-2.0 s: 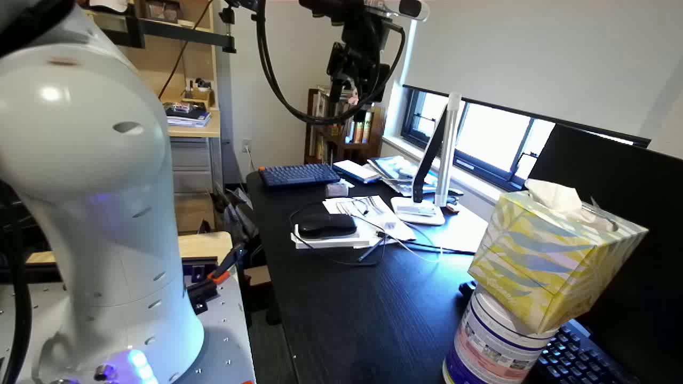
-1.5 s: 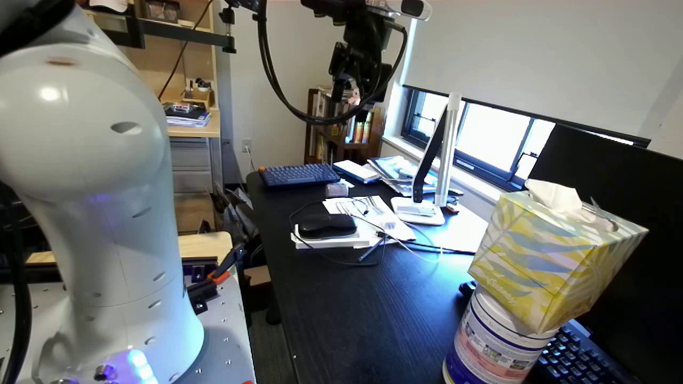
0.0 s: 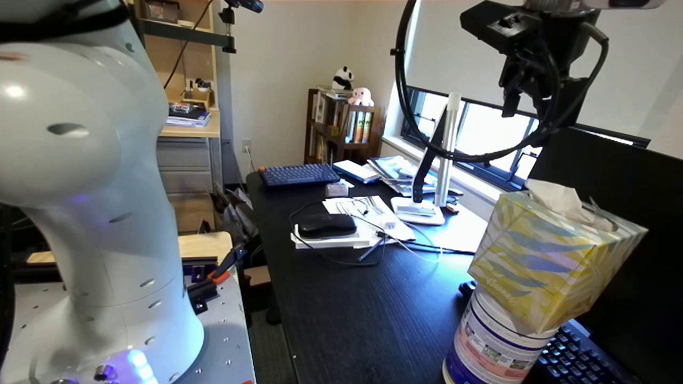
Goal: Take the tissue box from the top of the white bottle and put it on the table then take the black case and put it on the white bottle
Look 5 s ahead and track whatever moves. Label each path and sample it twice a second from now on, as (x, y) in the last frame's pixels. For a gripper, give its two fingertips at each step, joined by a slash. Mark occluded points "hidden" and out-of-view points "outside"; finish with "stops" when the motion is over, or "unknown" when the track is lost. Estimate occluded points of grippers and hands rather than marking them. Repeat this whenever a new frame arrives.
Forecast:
yellow patterned tissue box: (553, 259) (553, 259) (553, 259) (553, 259) (553, 259) (557, 253) (543, 240) (491, 228) (448, 228) (446, 252) (460, 260)
gripper: (538, 146)/(510, 120) (547, 154)/(516, 127) (562, 162)/(520, 138) (558, 202)/(508, 172) (541, 219)/(502, 192) (531, 212)/(516, 201) (542, 178)/(537, 174) (485, 158)/(481, 155) (438, 194)/(435, 191) (438, 212)/(436, 209) (443, 223)/(439, 220)

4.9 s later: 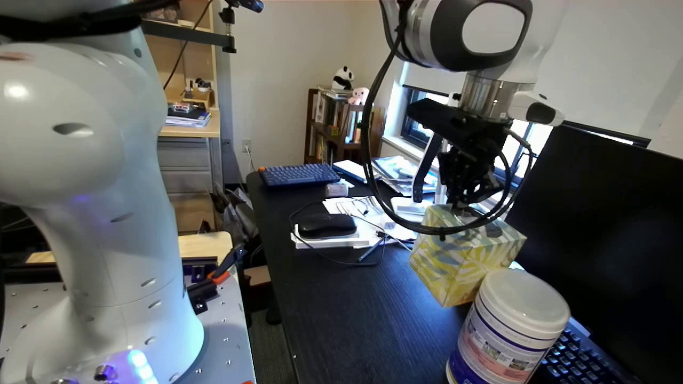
yellow patterned tissue box: (465, 255) (447, 274) (438, 294) (441, 306) (436, 301) (432, 295) (431, 295) (431, 299) stops
gripper: (453, 216)/(450, 213) (415, 239)/(412, 237) (431, 256)/(427, 254) (431, 270)/(428, 267) (427, 265)/(424, 262) (427, 258)/(424, 255) (421, 260)/(418, 257) (424, 264)/(422, 261) (435, 269)/(421, 257) (452, 252)/(425, 229) (436, 209)/(407, 191)

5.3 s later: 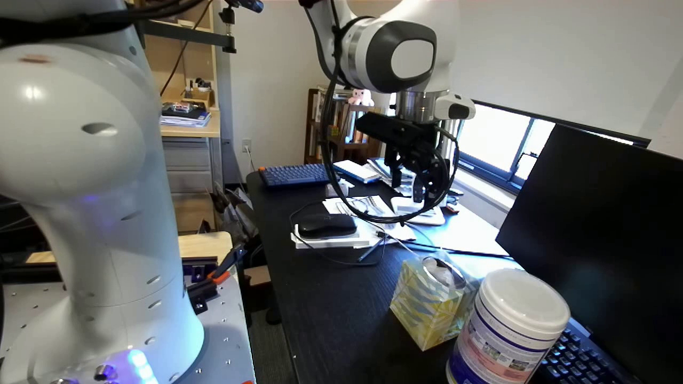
black glasses case: (327, 225) (327, 225) (327, 225) (327, 225) (327, 225) (327, 225) (327, 225) (326, 225) (326, 224) (341, 212) (366, 191)
gripper: (426, 206)/(397, 188) (428, 207)/(399, 189) (393, 211)/(371, 194) (375, 225)/(355, 208) (360, 220)/(345, 203) (352, 226)/(341, 210) (343, 232)/(334, 216) (336, 233)/(327, 217) (333, 233)/(326, 220) (336, 219)/(328, 206) (375, 196)/(365, 183)

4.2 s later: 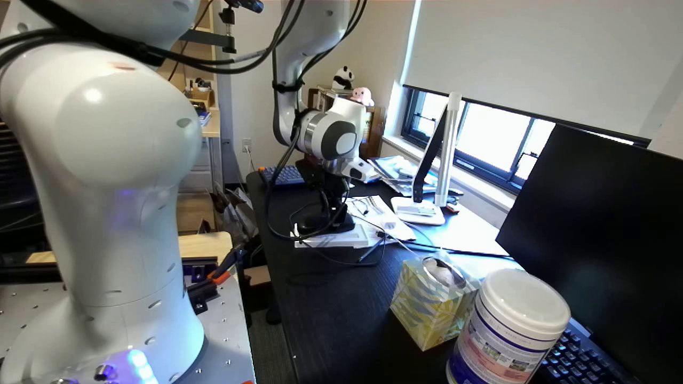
black glasses case: (326, 224) (351, 204) (376, 183) (400, 165) (416, 160) (485, 177) (510, 204) (531, 231) (553, 271) (552, 290) (542, 277)
white bottle with printed label: (505, 339) (505, 339) (505, 339) (505, 339) (505, 339) (505, 339) (505, 339) (505, 339) (505, 339) (499, 331) (494, 325)
gripper: (332, 231)/(324, 218) (347, 208)/(339, 195) (394, 189)/(383, 176) (409, 173)/(396, 162) (426, 168)/(415, 157) (489, 189)/(485, 171) (520, 205)/(520, 181) (516, 230)/(530, 208) (539, 279)/(564, 257) (543, 322)/(571, 299) (526, 286)/(550, 264)

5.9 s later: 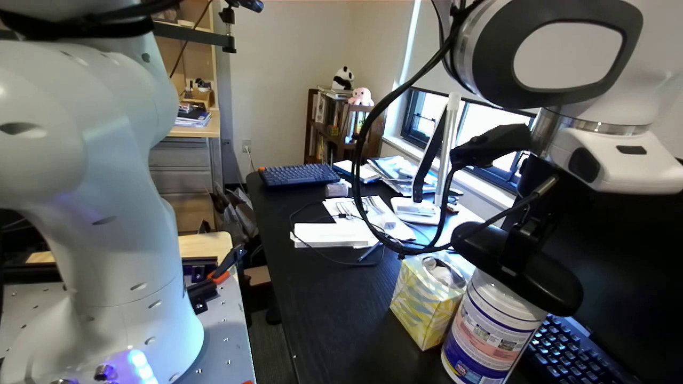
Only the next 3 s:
gripper: (506, 282)/(525, 258) (503, 273)/(520, 250) (504, 275)/(524, 248) (507, 272)/(530, 242) (529, 214)/(541, 183) (465, 154)/(462, 133) (431, 153)/(414, 134)

